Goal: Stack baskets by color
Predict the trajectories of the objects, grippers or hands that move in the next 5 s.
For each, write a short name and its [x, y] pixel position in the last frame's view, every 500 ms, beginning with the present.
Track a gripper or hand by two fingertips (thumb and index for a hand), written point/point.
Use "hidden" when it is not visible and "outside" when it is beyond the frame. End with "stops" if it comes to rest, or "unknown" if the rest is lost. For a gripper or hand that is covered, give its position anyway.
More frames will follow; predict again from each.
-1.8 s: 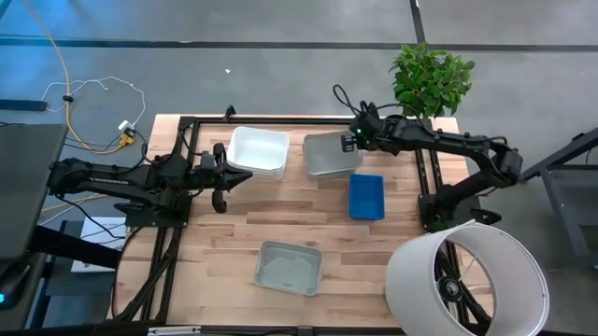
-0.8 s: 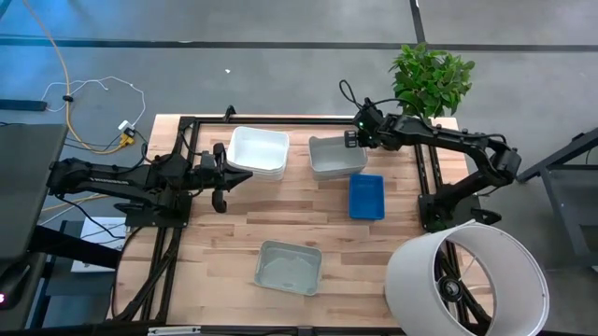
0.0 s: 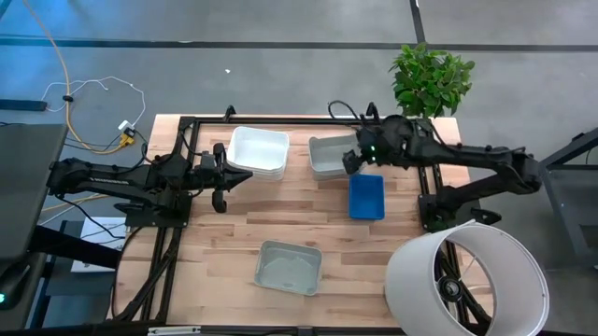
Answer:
robot's left gripper: [253, 174]/[253, 174] [253, 174]/[253, 174] [253, 173]/[253, 173] [252, 179]/[252, 179] [252, 177]/[252, 177] [257, 173]/[257, 176] [267, 198]/[264, 214] [280, 220]/[278, 238] [279, 235]/[277, 252] [277, 245]/[275, 261] [275, 241]/[275, 258]
robot's right gripper: [344, 154]/[357, 147] [338, 168]/[343, 158] [338, 181]/[340, 168] [338, 177]/[340, 170] [338, 182]/[338, 182] stops

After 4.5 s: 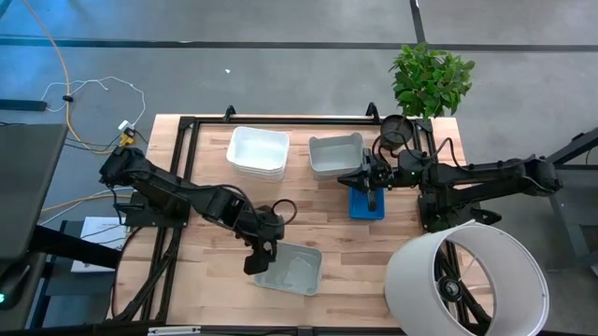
gray plastic basket: [337, 154] [337, 154] [337, 154] [337, 154] [337, 154] [337, 154] [337, 154] [337, 154] [337, 154] [332, 158] [325, 162]
gray plastic basket: [288, 268] [290, 263] [292, 258] [293, 253] [288, 201] [289, 174] [293, 164] [315, 149] [336, 144] [333, 152] [324, 159]
stack of gray baskets: [336, 159] [336, 159] [336, 159] [336, 159] [336, 159] [336, 159] [336, 159] [336, 159] [336, 159] [331, 162] [325, 166]
human hand: outside outside outside outside outside outside outside outside [273, 332]/[278, 322] [266, 333]/[271, 323] [258, 333]/[263, 324]
robot's left gripper: [277, 245]/[275, 261] [275, 241]/[275, 258] [277, 236]/[277, 249] [276, 232]/[276, 232] [267, 184]/[267, 184] [265, 158]/[265, 158] [271, 156]/[271, 156] [288, 134]/[288, 134] [323, 125]/[323, 125] [315, 130]/[315, 130] [306, 140]/[306, 140]
robot's right gripper: [338, 180]/[338, 180] [338, 181]/[338, 181] [338, 181]/[338, 181] [338, 179]/[338, 179] [340, 178]/[340, 178] [342, 176]/[342, 176] [343, 177]/[343, 177] [361, 166]/[361, 166] stops

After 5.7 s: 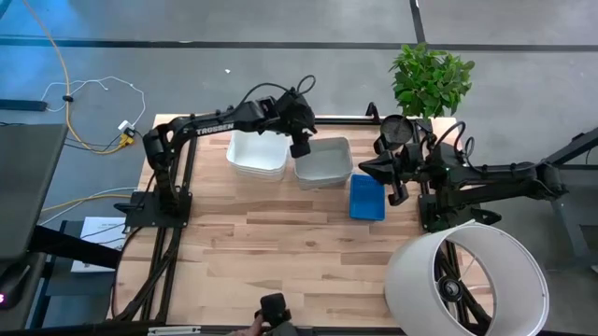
robot's left gripper: [309, 126]/[310, 135] [304, 135]/[304, 147] [264, 162]/[265, 173] [251, 164]/[250, 177] [247, 172]/[247, 173] [227, 177]/[227, 177] [225, 186]/[225, 186] [232, 196]/[232, 196] stops
robot's right gripper: [361, 165]/[361, 165] [359, 165]/[359, 165] [359, 165]/[359, 165] [358, 165]/[358, 165] [358, 162]/[358, 162] [357, 161]/[357, 161] [353, 163]/[353, 163] [351, 167]/[351, 167] [356, 170]/[356, 170] [382, 176]/[382, 176] [379, 193]/[379, 193]

